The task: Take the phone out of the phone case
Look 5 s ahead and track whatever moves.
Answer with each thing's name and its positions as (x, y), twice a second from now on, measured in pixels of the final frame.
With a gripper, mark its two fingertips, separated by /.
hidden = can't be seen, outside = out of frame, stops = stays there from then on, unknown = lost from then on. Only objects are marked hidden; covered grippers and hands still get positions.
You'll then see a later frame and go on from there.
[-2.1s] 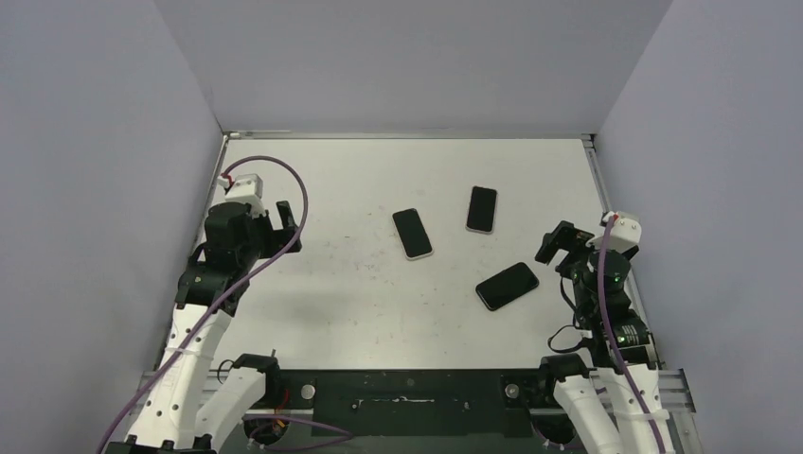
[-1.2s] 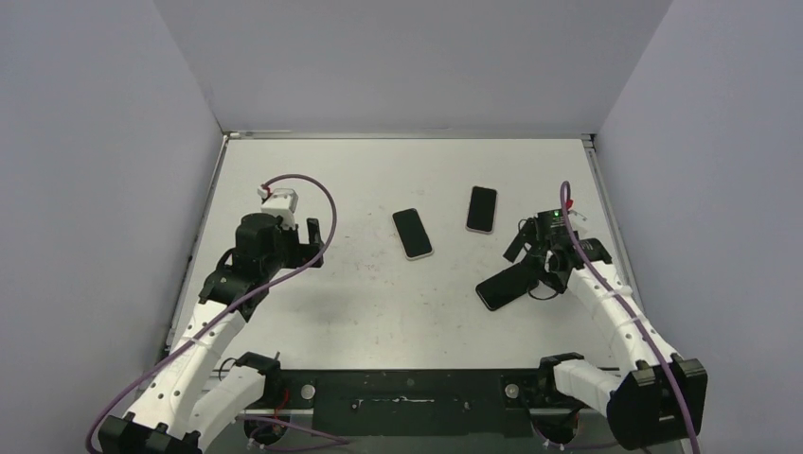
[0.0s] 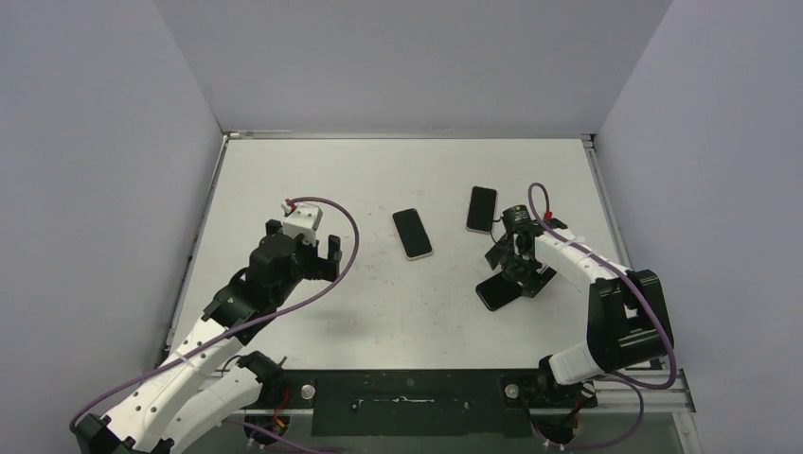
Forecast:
black smartphone: (507, 286) (507, 286) (507, 286) (499, 285) (481, 283) (449, 274) (425, 267) (406, 260) (396, 240) (389, 221) (390, 215)
black phone case: (507, 286) (507, 286) (507, 286) (499, 285) (481, 283) (449, 274) (425, 267) (406, 260) (396, 240) (389, 221) (390, 215)
robot's left gripper: (300, 241)/(340, 251) (299, 241)/(339, 251) (300, 242)/(339, 252) (305, 243)/(344, 254) (330, 248)/(365, 258) (355, 252)/(386, 252) (380, 245)/(402, 242) (401, 252)/(408, 250) (399, 234)/(401, 233) (382, 211)/(383, 210) (382, 206)/(382, 205)
robot's right gripper: (495, 268)/(524, 294) (497, 273)/(527, 297) (498, 269)/(528, 293) (495, 273)/(526, 295) (469, 275)/(497, 281) (425, 268)/(449, 258) (404, 276)/(422, 254) (393, 267)/(410, 243) (395, 249)/(417, 227) (422, 244)/(443, 230) (407, 254)/(416, 242)

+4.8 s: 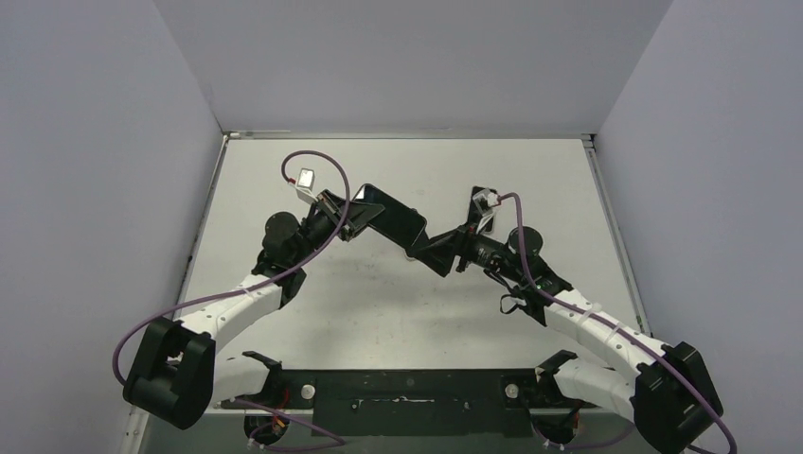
black smartphone: (390, 216) (390, 214) (388, 212) (386, 208) (381, 211) (376, 226) (374, 240) (374, 247) (371, 245) stops
black phone case: (390, 216) (390, 214) (388, 212) (386, 208) (381, 211) (376, 226) (374, 240) (374, 247) (371, 245) stops
robot's left gripper: (382, 207)/(383, 205) (382, 206)/(382, 204) (381, 205)/(381, 203) (382, 202)/(382, 199) (377, 208)/(378, 206) (376, 217)/(377, 218) (375, 228)/(375, 230) stops
robot's right gripper: (414, 252)/(429, 239) (403, 248)/(410, 237) (404, 242)/(406, 238) (403, 243)/(405, 237) (406, 247)/(412, 234) (407, 264)/(413, 236) (395, 272)/(395, 258) (392, 268)/(392, 265) (396, 279)/(395, 257) (392, 279)/(390, 262) (387, 280)/(386, 272)

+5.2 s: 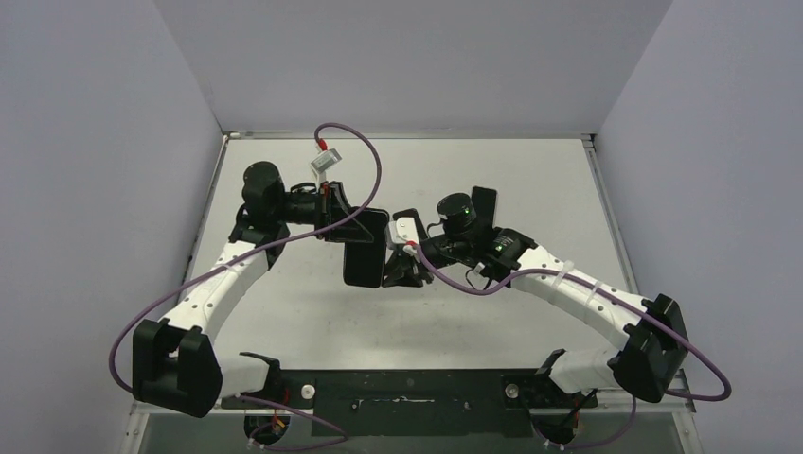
black smartphone: (365, 247) (366, 237) (369, 226) (369, 218) (371, 216) (372, 215) (372, 211) (377, 208) (385, 200) (393, 189) (394, 187)
black phone case: (365, 247) (366, 237) (369, 226) (369, 218) (371, 216) (372, 215) (372, 211) (377, 208) (385, 200) (393, 189) (394, 187)
robot's left gripper: (375, 235)/(375, 236) (375, 224)/(376, 225) (370, 211)/(371, 211) (367, 201)/(367, 200) (368, 202)/(369, 200) (370, 202)/(371, 201) (371, 197)/(371, 195) (383, 195)/(384, 194) (384, 191)/(384, 189) (373, 207)/(379, 206) (379, 218)/(387, 218)
robot's right gripper: (381, 282)/(379, 274) (382, 265)/(383, 259) (410, 236)/(424, 220) (400, 239)/(413, 236) (398, 235)/(407, 237) (397, 233)/(405, 234) (398, 228)/(405, 230) (393, 230)/(398, 231) (394, 222)/(395, 223) (405, 205)/(405, 206) (406, 204)/(406, 205)

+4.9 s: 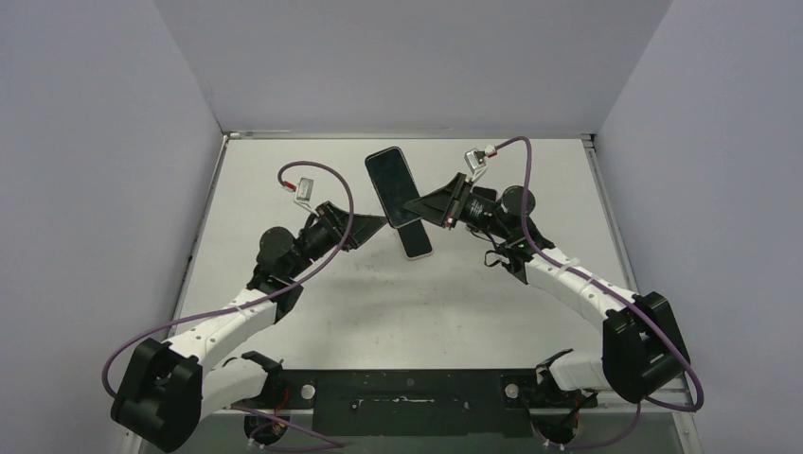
black smartphone: (394, 187) (395, 187) (392, 189) (419, 202) (452, 218) (483, 237) (503, 261) stops
black phone case: (394, 187) (395, 187) (392, 189) (378, 199) (363, 210) (350, 237) (344, 266) stops
robot's left gripper: (378, 217)/(385, 217) (384, 224)/(392, 224) (392, 215)/(397, 214) (383, 198)/(384, 197) (361, 202)/(363, 201) (342, 256)/(345, 256) (338, 277)/(341, 276) (327, 283)/(336, 280) (314, 282)/(337, 275) (296, 254)/(328, 247) (291, 254)/(325, 248)
robot's right gripper: (406, 204)/(406, 205) (405, 204)/(406, 205) (402, 208)/(403, 209) (402, 225)/(403, 225) (442, 235)/(443, 236) (490, 250)/(492, 252) (503, 274)/(506, 276) (505, 281)/(511, 286) (509, 267)/(534, 285) (457, 254)/(491, 256) (405, 248)/(439, 240)

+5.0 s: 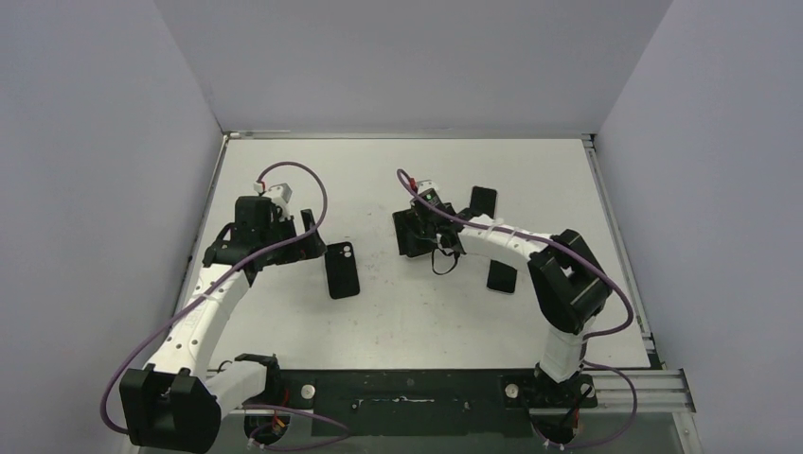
smartphone in clear case: (412, 233) (412, 233) (404, 245) (395, 258) (386, 271) (379, 279) (376, 279) (375, 276) (373, 248) (378, 231) (382, 222)
robot's left gripper: (291, 254)/(325, 248) (304, 255)/(337, 251) (307, 256)/(340, 252) (319, 243)/(349, 239) (349, 231)/(368, 230) (378, 258)/(386, 259) (386, 270)/(389, 270) (387, 268)/(388, 268) (376, 235)/(378, 235) (373, 218)/(375, 217) (379, 211)/(379, 210)
robot's right gripper: (403, 247)/(437, 239) (400, 250)/(433, 240) (405, 246)/(428, 235) (414, 264)/(431, 243) (400, 290)/(402, 258) (393, 296)/(390, 262) (394, 292)/(389, 259) (395, 289)/(390, 254) (400, 246)/(426, 214) (391, 238)/(410, 233) (382, 232)/(385, 231)

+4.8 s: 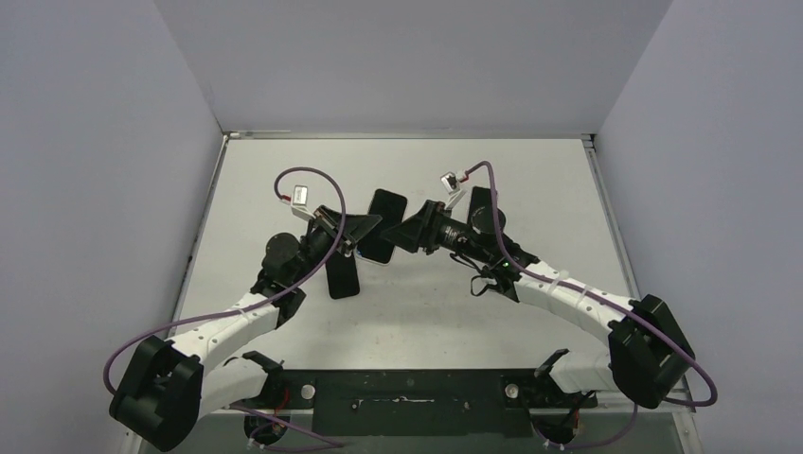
smartphone in clear case: (381, 226) (384, 218) (389, 220) (385, 223) (382, 217) (381, 214) (381, 215) (381, 218) (380, 225) (373, 212) (377, 196)
robot's left gripper: (379, 216)/(379, 215) (378, 211)/(378, 210) (377, 213)/(381, 216) (386, 219)/(387, 221) (383, 213)/(384, 214) (379, 206)/(380, 206) (383, 211)/(384, 211) (385, 214)/(384, 214) (387, 219)/(386, 218) (378, 206)/(377, 204) (377, 187)/(377, 185)
robot's right gripper: (382, 232)/(393, 231) (386, 232)/(387, 232) (393, 231)/(394, 231) (389, 236)/(390, 234) (389, 235)/(392, 229) (397, 244)/(400, 235) (400, 247)/(400, 243) (396, 255)/(397, 248) (387, 266)/(387, 262) (393, 265)/(397, 248) (391, 242)/(404, 227)

